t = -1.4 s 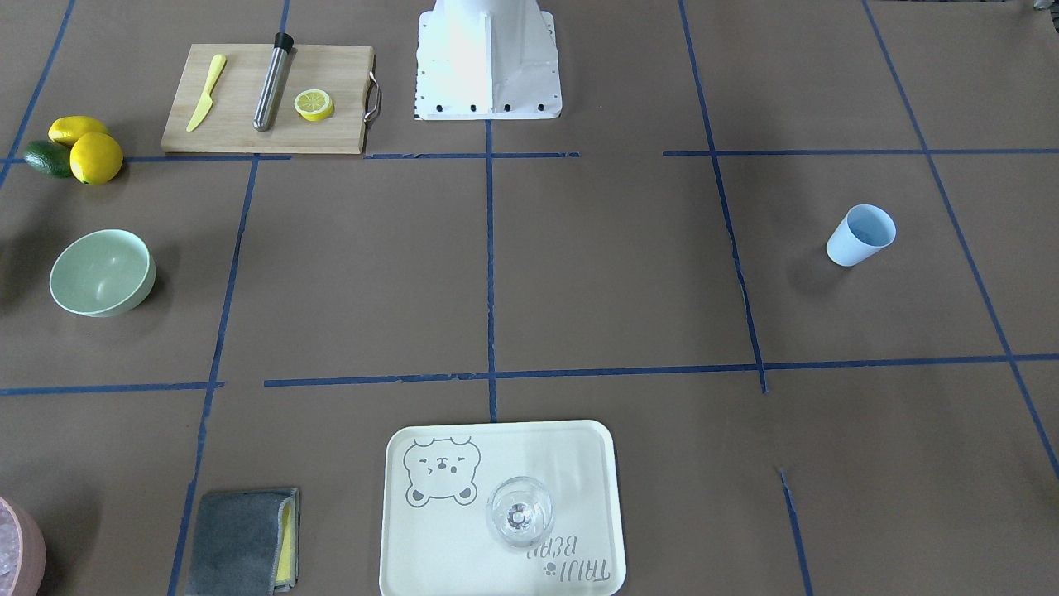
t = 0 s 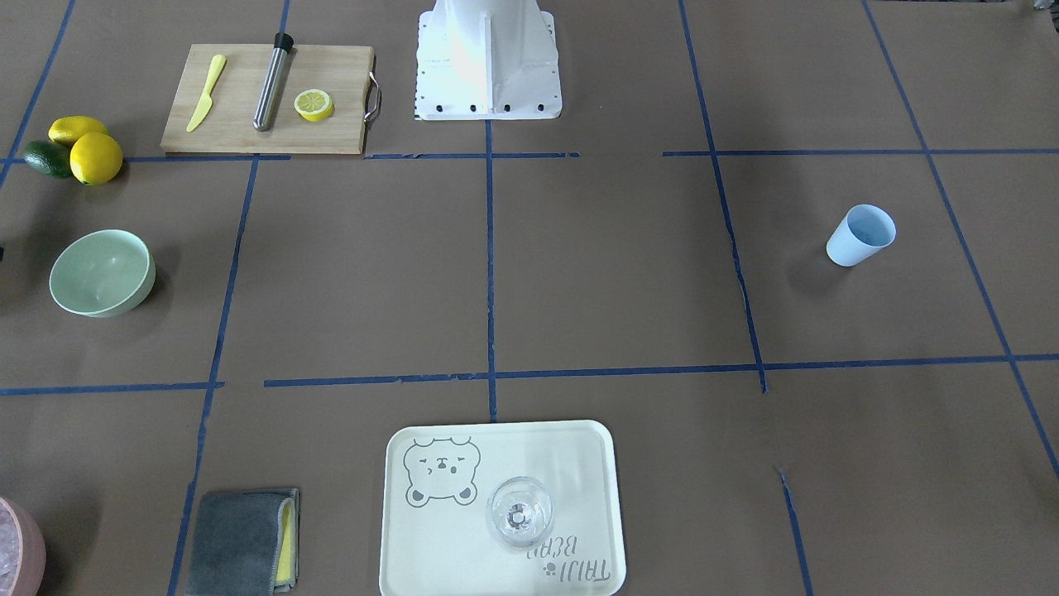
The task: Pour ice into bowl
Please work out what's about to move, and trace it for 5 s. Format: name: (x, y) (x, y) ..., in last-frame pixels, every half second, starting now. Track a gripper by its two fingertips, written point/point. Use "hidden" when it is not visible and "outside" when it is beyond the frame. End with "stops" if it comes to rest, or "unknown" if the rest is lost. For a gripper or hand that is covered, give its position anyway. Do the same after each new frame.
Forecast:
green bowl: (103, 273) (103, 273) (103, 273) (111, 272) (178, 263) (246, 255) (379, 241) (526, 226) (561, 228) (566, 233) (572, 238)
robot's left gripper: outside outside outside outside outside outside outside outside outside outside outside/(1022, 193)
robot's right gripper: (2, 256)/outside (61, 263)/(4, 272) (92, 263)/(37, 272) (89, 271)/(63, 275) (94, 270)/(90, 271) (200, 263)/(197, 264) (395, 236)/(392, 236) (512, 221)/(509, 220) (538, 229)/(535, 229) (548, 231)/(532, 229) (525, 233)/(475, 226)

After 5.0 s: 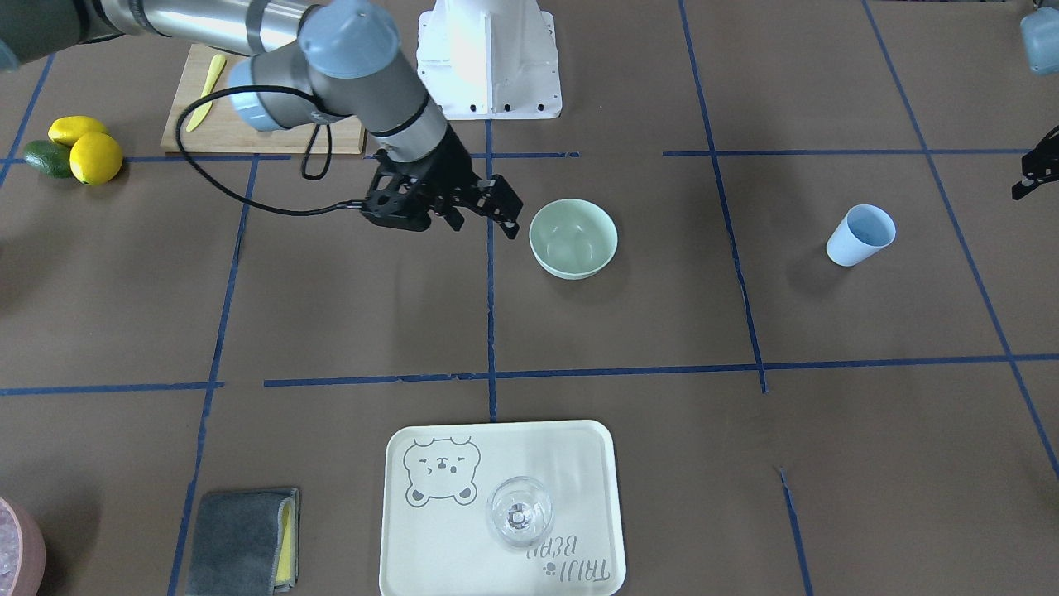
robot's left gripper: outside/(1019, 194) (1040, 225)/(982, 195) (1007, 219)/(953, 184) (963, 211)/(910, 189) (961, 191)/(909, 175) (932, 196)/(882, 187) (898, 193)/(850, 183) (881, 206)/(832, 199) (865, 219)/(817, 213) (882, 225)/(832, 221) (885, 230)/(835, 228)
robot's right gripper: (515, 233)/(464, 226) (416, 234)/(368, 225) (402, 237)/(354, 227) (399, 236)/(352, 227) (402, 229)/(355, 221) (403, 227)/(355, 219) (395, 225)/(348, 217) (390, 221)/(343, 213) stops

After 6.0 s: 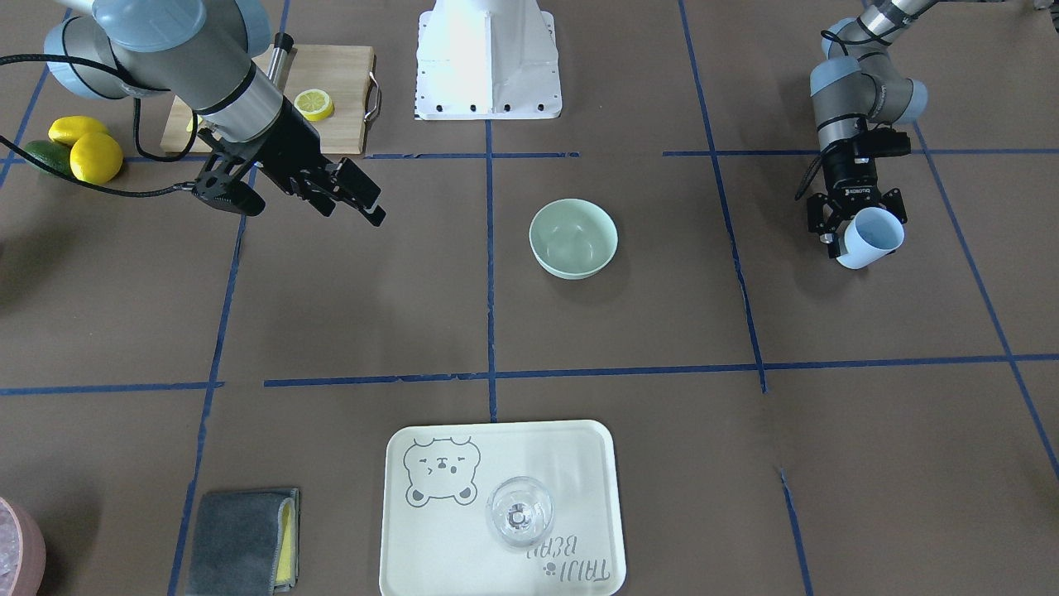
light blue cup: (869, 237) (830, 239) (781, 237) (701, 227) (621, 217) (626, 224) (641, 220) (652, 214) (653, 208) (656, 203) (682, 214)
robot's left gripper: (889, 254)/(837, 258) (885, 266)/(843, 269) (781, 266)/(737, 260) (696, 248)/(653, 246) (639, 243)/(611, 246) (631, 243)/(625, 252) (639, 237)/(651, 249) (653, 227)/(671, 242) (648, 223)/(664, 238) (658, 212)/(661, 232) (676, 223)/(676, 240)
robot's right gripper: (380, 221)/(334, 212) (381, 219)/(335, 211) (377, 213)/(330, 205) (357, 218)/(312, 209) (351, 222)/(307, 212) (350, 226)/(307, 216) (344, 235)/(301, 222) stops

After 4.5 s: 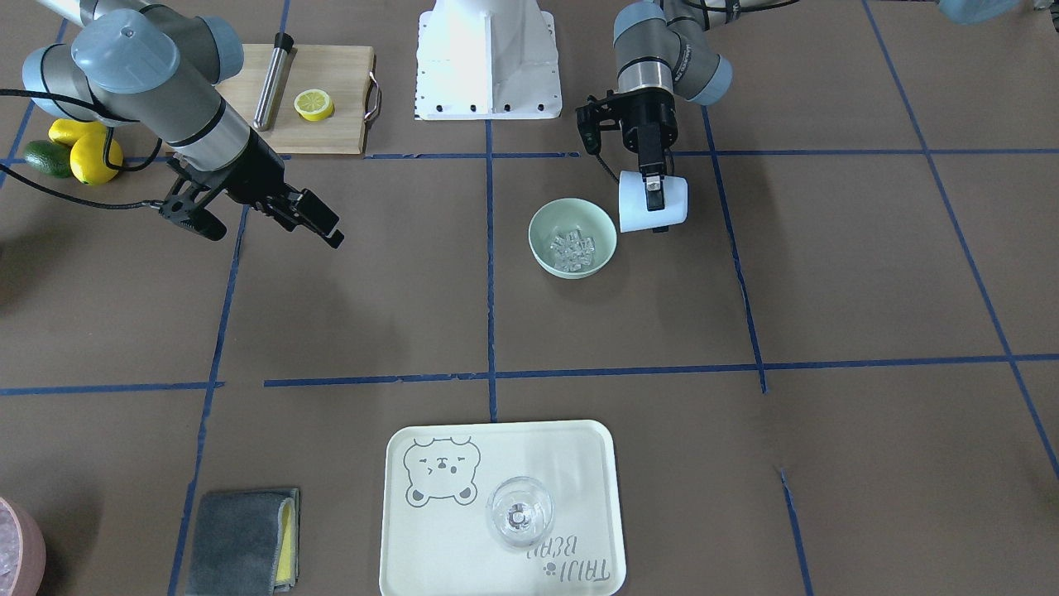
light blue cup: (654, 202) (680, 213) (707, 225) (750, 230) (815, 225) (847, 228) (863, 235) (879, 242) (881, 246) stops
robot's left gripper: (657, 212)/(661, 232) (675, 222)/(674, 239) (699, 242)/(687, 253) (778, 253)/(741, 259) (841, 246)/(793, 250) (880, 250)/(836, 252) (898, 259)/(859, 262) (899, 265)/(860, 269) (899, 269)/(861, 274) (900, 269)/(861, 274) (910, 262)/(857, 269)
robot's right gripper: (339, 242)/(297, 227) (342, 241)/(300, 227) (348, 232)/(305, 220) (352, 225)/(309, 214) stops

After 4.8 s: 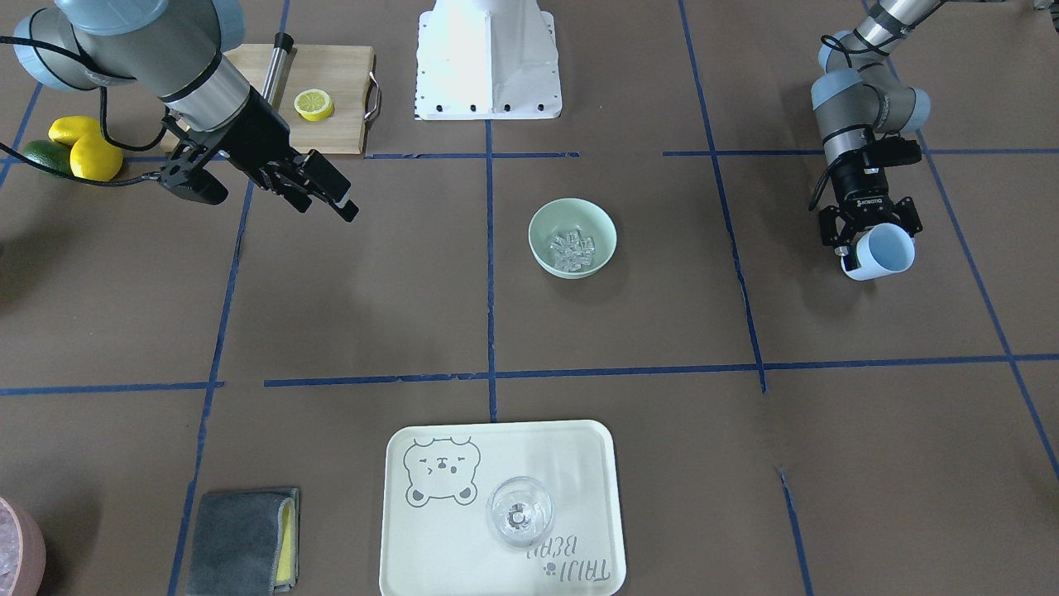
robot's left gripper: (904, 266)/(857, 272) (908, 262)/(855, 269) (905, 250)/(852, 253) (898, 243)/(845, 242) (928, 225)/(871, 225) (934, 219)/(874, 218) (947, 228)/(884, 223) (1038, 238)/(964, 233) outside outside outside
robot's right gripper: (353, 217)/(310, 209) (352, 216)/(309, 208) (352, 217)/(309, 209) (353, 216)/(309, 208) (352, 216)/(309, 208) (354, 216)/(311, 208) (400, 204)/(355, 201) (465, 196)/(417, 194) (532, 202)/(481, 200) (559, 227)/(508, 221) (554, 238)/(518, 231)

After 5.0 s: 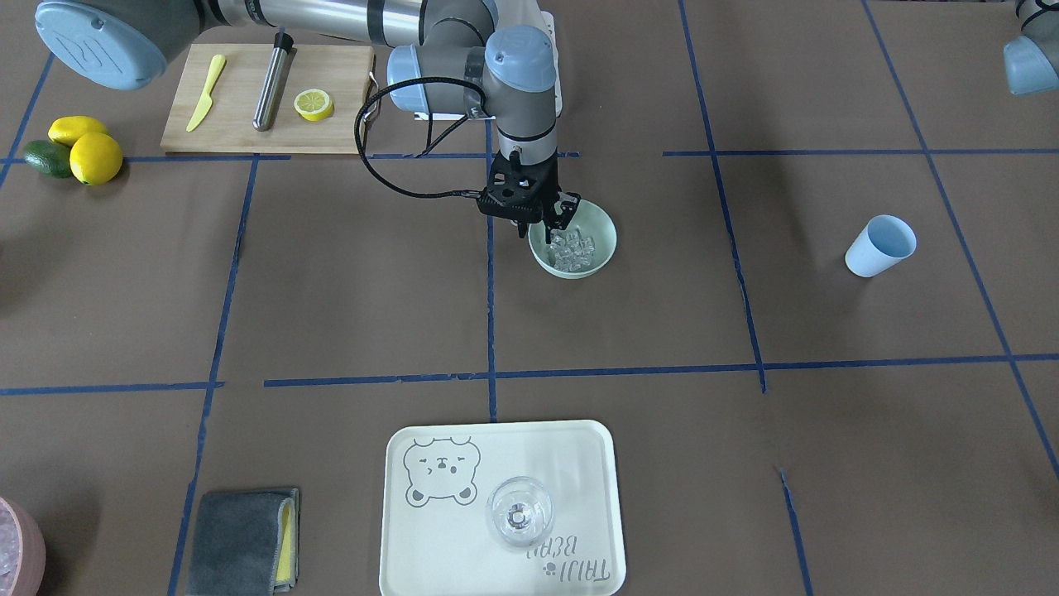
green bowl: (572, 238) (544, 233) (485, 228) (346, 228) (229, 230) (172, 234) (129, 237) stops
ice cubes: (571, 250) (544, 245) (489, 241) (356, 240) (244, 239) (188, 243) (146, 245) stops
robot's left gripper: outside outside outside outside outside outside outside outside outside outside/(1040, 229) outside
robot's right gripper: (552, 238)/(519, 231) (536, 235)/(533, 234) (451, 220)/(447, 220) (320, 231)/(317, 231) (188, 239)/(185, 239) (109, 251)/(106, 251) (105, 248)/(101, 249) (110, 247)/(98, 249) (69, 235)/(23, 246) outside outside

